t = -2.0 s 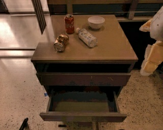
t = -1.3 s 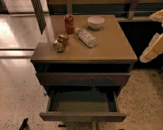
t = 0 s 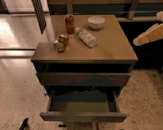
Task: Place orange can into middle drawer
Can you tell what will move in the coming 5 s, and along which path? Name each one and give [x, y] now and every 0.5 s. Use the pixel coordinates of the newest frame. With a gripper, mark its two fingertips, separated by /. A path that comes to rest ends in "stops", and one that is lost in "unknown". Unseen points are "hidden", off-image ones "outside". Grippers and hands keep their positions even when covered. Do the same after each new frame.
robot gripper: [135, 43]/[158, 15] [122, 28]/[147, 13] [114, 15]/[140, 11] [114, 16]/[139, 13] [106, 19]/[130, 17] [93, 23]/[117, 18] [88, 24]/[112, 18] [80, 22]/[104, 19] [63, 16]/[88, 19] [63, 16]/[89, 18] [61, 17]/[88, 19]

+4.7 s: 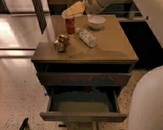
robot gripper: [63, 16]/[89, 18] [60, 18]/[88, 20] [55, 21]/[83, 22] [52, 22]/[79, 23] [49, 26]/[76, 27] [45, 30]/[72, 32] [42, 33]/[69, 35] [42, 36]/[68, 37] [41, 38]/[68, 38] [42, 39]/[69, 38] [44, 40]/[72, 40]

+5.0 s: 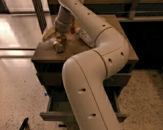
orange can: [60, 43] [60, 43] [62, 43] [63, 43] [63, 43] [64, 43] [68, 43] [74, 50] [75, 56] [78, 64] [82, 73]
robot gripper: [44, 40]/[72, 40] [49, 42]/[72, 40] [54, 42]/[71, 40] [56, 42]/[70, 40] [57, 42]/[69, 40] [58, 41]/[70, 40] [61, 40]/[73, 38] [66, 46]/[78, 43] [68, 50]/[79, 48] [70, 56]/[81, 54] [76, 63]/[85, 63]

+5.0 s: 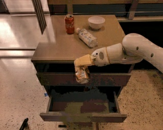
orange can: [82, 73] [82, 78] [82, 79] [80, 82] [80, 89] [82, 93] [83, 97] [83, 97] [82, 99] [81, 100] [82, 101]
robot gripper: [76, 63]/[85, 63] [77, 67]/[85, 69] [77, 69]/[85, 70] [75, 72]/[83, 74] [77, 80]/[85, 83] [80, 85]/[87, 89] [81, 89]/[87, 93] [81, 89]/[87, 93] [80, 91]/[86, 95] [80, 93]/[86, 98] [81, 94]/[86, 99]

